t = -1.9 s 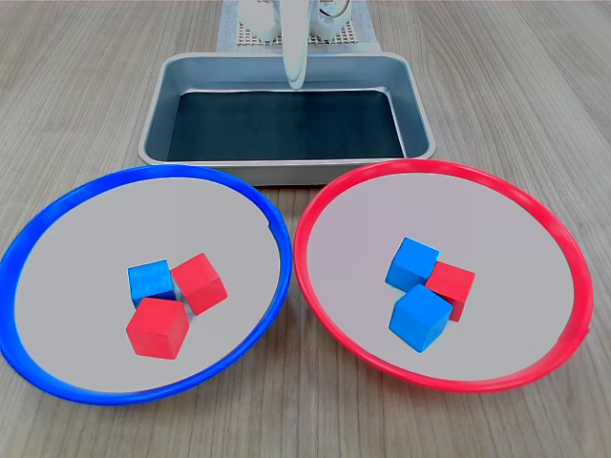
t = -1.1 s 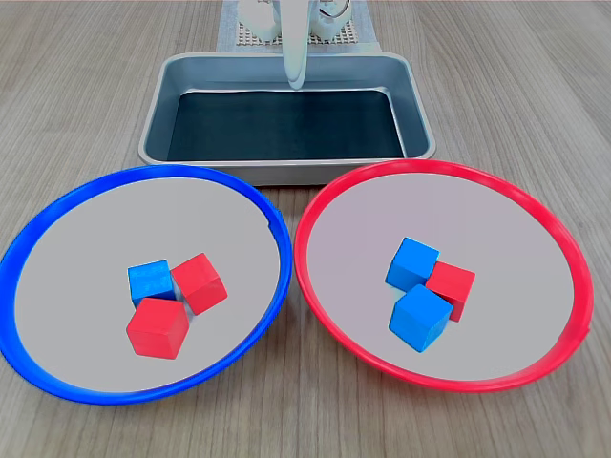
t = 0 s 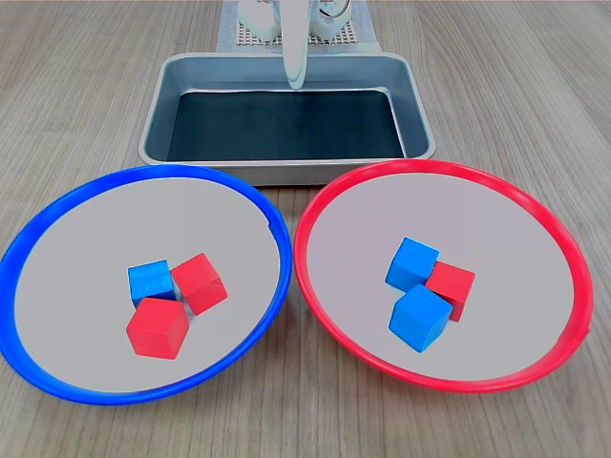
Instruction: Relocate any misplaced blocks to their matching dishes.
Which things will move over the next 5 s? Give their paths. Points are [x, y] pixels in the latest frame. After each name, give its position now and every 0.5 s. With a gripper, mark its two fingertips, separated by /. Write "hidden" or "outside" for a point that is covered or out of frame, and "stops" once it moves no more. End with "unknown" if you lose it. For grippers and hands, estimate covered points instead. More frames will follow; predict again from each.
red cube: [199, 283] [199, 283] [199, 283] [199, 283] [199, 283] [199, 283] [199, 283] [199, 283] [197, 282] [239, 264] [332, 226]
gripper: [291, 102]/[291, 102] [291, 102]/[291, 102] [291, 102]/[291, 102] [305, 9]/[305, 9] [263, 158]/[267, 159] [180, 247]/[192, 259] [194, 252]/[209, 267] [196, 282]/[212, 299] [194, 300]/[209, 315] [202, 280]/[203, 281] [255, 195]/[256, 196]

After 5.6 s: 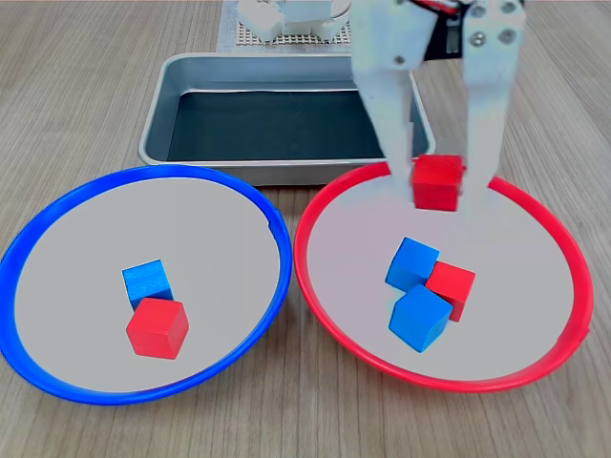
red cube: [437, 182] [474, 207] [472, 240] [478, 265] [469, 265] stops
blue cube: [420, 318] [420, 318] [419, 318] [418, 318] [416, 319] [416, 319] [416, 319] [423, 323] [423, 323] [421, 323] [336, 271]
gripper: [424, 196]/[426, 196] [453, 225]/[455, 225] [452, 253]/[453, 253] [454, 267]/[484, 270] [436, 222]/[470, 223] [387, 211]/[416, 213] [395, 281]/[425, 289] [414, 307]/[449, 321] [405, 316]/[437, 329] [406, 328]/[428, 337] [411, 302]/[412, 303]

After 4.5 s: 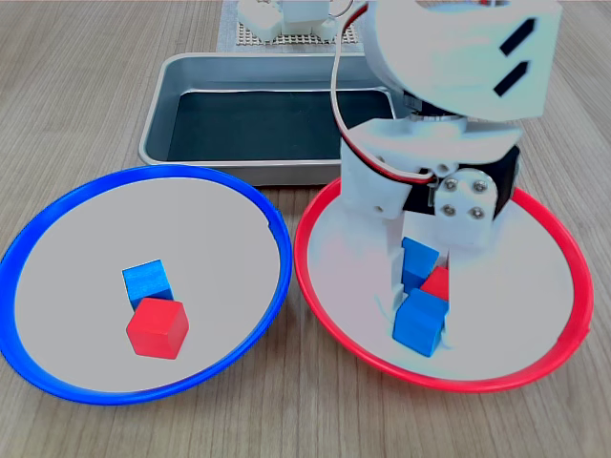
blue cube: [421, 323] [336, 271] [251, 220] [193, 210] [187, 250] [206, 276] [206, 276] [206, 276] [206, 276] [196, 271] [193, 270]
red cube: [158, 328] [158, 328] [158, 328] [158, 328] [157, 329] [157, 330] [157, 330] [157, 330] [157, 330] [154, 330] [136, 327]
gripper: [406, 328]/[428, 337] [411, 302]/[412, 303] [287, 198]/[289, 198] [191, 226]/[192, 226] [186, 262]/[192, 263] [194, 277]/[227, 280] [142, 275]/[183, 276] [119, 315]/[168, 318] [143, 331]/[193, 332] [120, 338]/[168, 340] [104, 357]/[148, 359]

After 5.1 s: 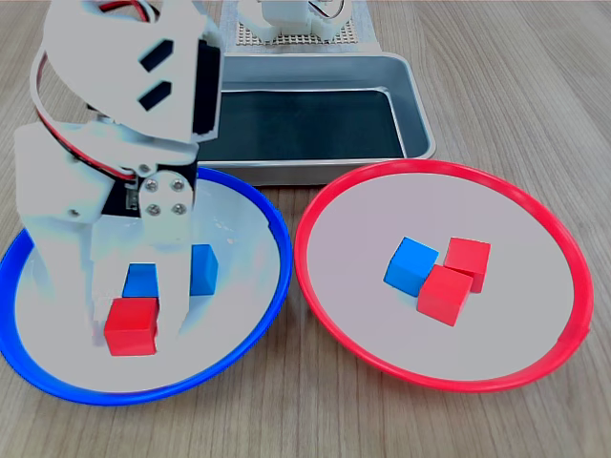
red cube: [132, 326] [207, 287] [282, 248] [362, 232] [408, 289] [415, 314] [419, 319] stops
gripper: [104, 356]/[141, 358] [126, 345]/[128, 345] [176, 263]/[178, 263] [358, 240]/[359, 240] [405, 310]/[406, 310] [399, 326]/[414, 331] [399, 334]/[436, 346] [365, 257]/[411, 259] [368, 258]/[404, 249] [402, 252]/[423, 240] [398, 248]/[420, 234]

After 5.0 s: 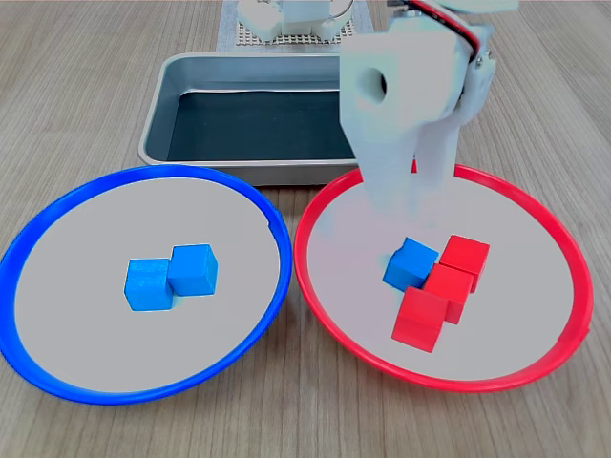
blue cube: [411, 266] [410, 268] [407, 273] [406, 278] [404, 283] [403, 288] [406, 283] [414, 268] [423, 252] [376, 210] [177, 254]
gripper: [398, 248]/[420, 234] [372, 273]/[395, 258] [384, 277]/[404, 261] [381, 284]/[400, 268] [380, 301]/[396, 287] [381, 304]/[394, 292] [387, 305]/[400, 293] [392, 310]/[401, 302] [398, 301]/[399, 300] [370, 223]/[371, 222] [152, 277]/[154, 277]

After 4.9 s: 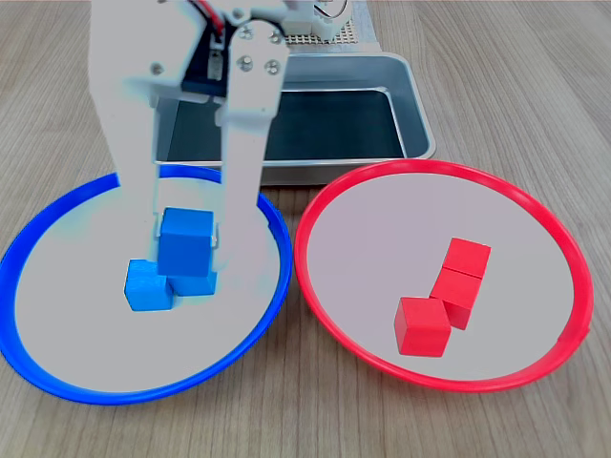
blue cube: [186, 242] [140, 301] [141, 299] [154, 310] [159, 314] stops
blue cube: [149, 284] [149, 284] [149, 280] [148, 272] stops
gripper: [167, 267]/[169, 268] [135, 320]/[136, 320] [133, 321]/[142, 323] [149, 314]/[181, 320] [194, 110]/[201, 110] [290, 19]/[290, 19] [289, 8]/[289, 8] [284, 12]/[283, 11] [287, 65]/[286, 65] [290, 90]/[290, 90] [290, 98]/[290, 98]

